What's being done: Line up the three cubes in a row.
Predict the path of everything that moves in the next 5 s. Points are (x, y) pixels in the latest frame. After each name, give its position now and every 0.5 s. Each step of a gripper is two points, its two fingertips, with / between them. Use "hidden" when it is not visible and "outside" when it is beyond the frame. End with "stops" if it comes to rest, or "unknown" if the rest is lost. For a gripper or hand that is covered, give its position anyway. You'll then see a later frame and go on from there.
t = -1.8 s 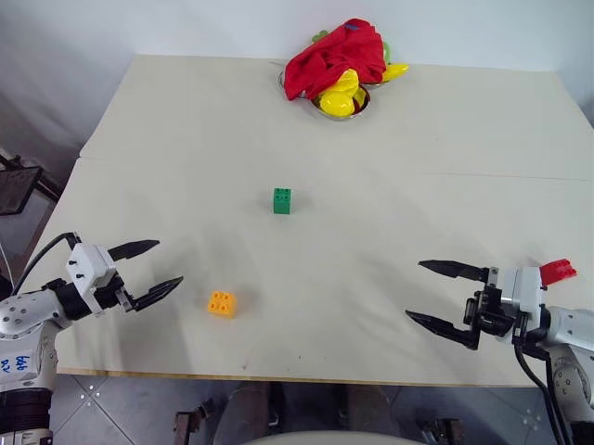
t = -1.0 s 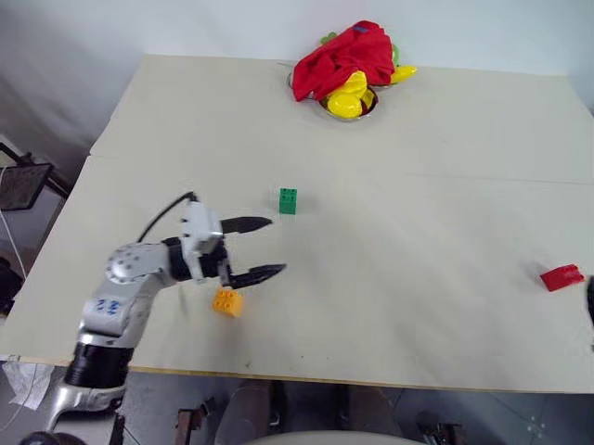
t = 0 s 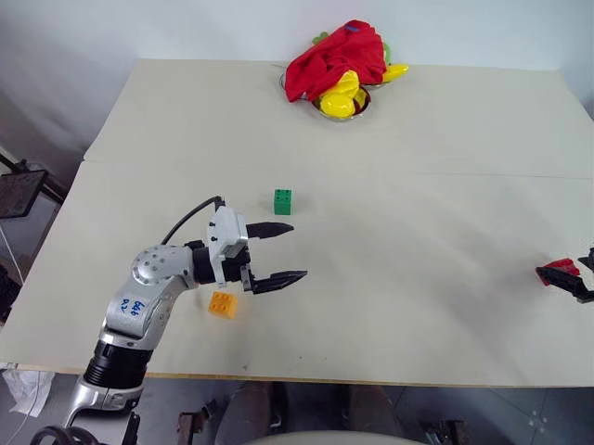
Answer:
red toy brick: (558, 272) (524, 250) (448, 252) (404, 257) (406, 256) (409, 257) stops
green toy brick: (282, 202) (278, 202) (279, 202) (281, 201) (283, 201) (287, 200) (290, 199) (288, 199) (293, 202) (322, 204) (355, 218)
left gripper: (295, 228)/(308, 272) (283, 226)/(297, 270) (264, 232)/(278, 274) (253, 236)/(267, 277) (233, 230)/(250, 268) (202, 221)/(225, 254) (210, 193)/(233, 227) (274, 186)/(288, 216) (286, 189)/(298, 214) (321, 190)/(327, 215) (356, 205)/(360, 231)
right gripper: (577, 259)/(536, 269) (516, 237)/(497, 251) (427, 246)/(427, 263) (382, 252)/(390, 275) (404, 244)/(404, 273) (444, 234)/(428, 268) (478, 227)/(449, 265) (471, 235)/(443, 273) (476, 247)/(447, 285) (485, 255)/(455, 292) (495, 260)/(462, 296)

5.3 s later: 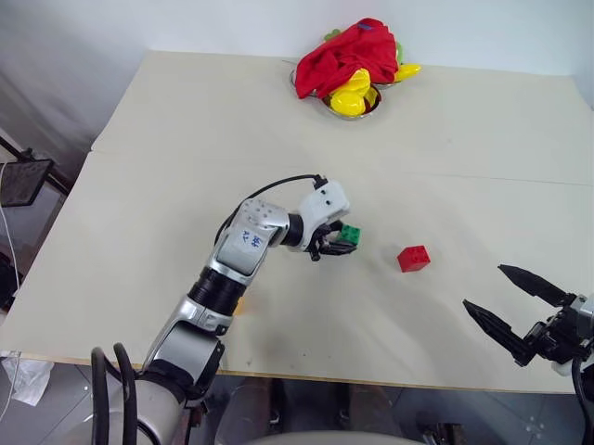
green toy brick: (348, 237) (345, 247) (347, 250) (353, 254) (359, 256) (358, 254) stops
left gripper: (346, 228)/(357, 248) (346, 234)/(355, 259) (347, 235)/(355, 267) (352, 241)/(359, 268) (356, 246)/(363, 269) (354, 243)/(358, 271) (352, 240)/(354, 273) (279, 247)/(283, 286) (189, 260)/(198, 299) (165, 275)/(174, 318) (236, 283)/(239, 325)
right gripper: (497, 266)/(463, 300) (497, 265)/(462, 299) (495, 262)/(460, 295) (495, 268)/(461, 302) (496, 277)/(463, 311) (498, 281)/(465, 315) (500, 285)/(468, 319) (461, 277)/(439, 319) (416, 270)/(407, 322) (400, 273)/(399, 328) (429, 296)/(427, 349)

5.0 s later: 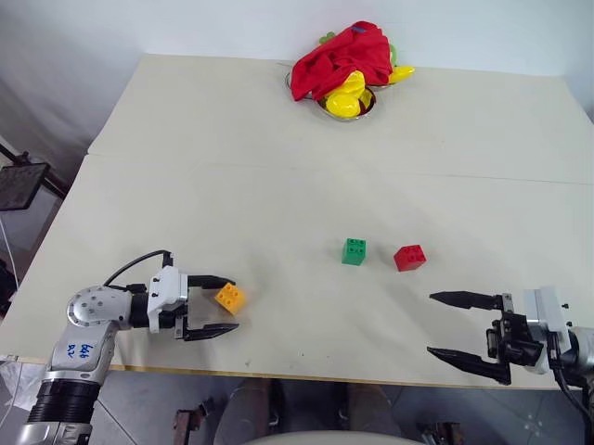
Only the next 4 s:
orange toy brick: (230, 299) (229, 299) (230, 297) (232, 295) (247, 281) (272, 262) (297, 244) (291, 245) (289, 247)
left gripper: (236, 283)/(239, 325) (236, 286)/(236, 316) (241, 286)/(237, 318) (247, 288)/(240, 313) (261, 274)/(257, 297) (280, 254)/(281, 277) (300, 234)/(305, 258) (239, 247)/(241, 279) (194, 258)/(194, 294)
right gripper: (429, 296)/(427, 349) (430, 299)/(423, 349) (434, 300)/(426, 350) (439, 302)/(430, 352) (455, 303)/(442, 351) (476, 303)/(457, 348) (497, 303)/(471, 344) (512, 293)/(489, 336) (521, 286)/(501, 333)

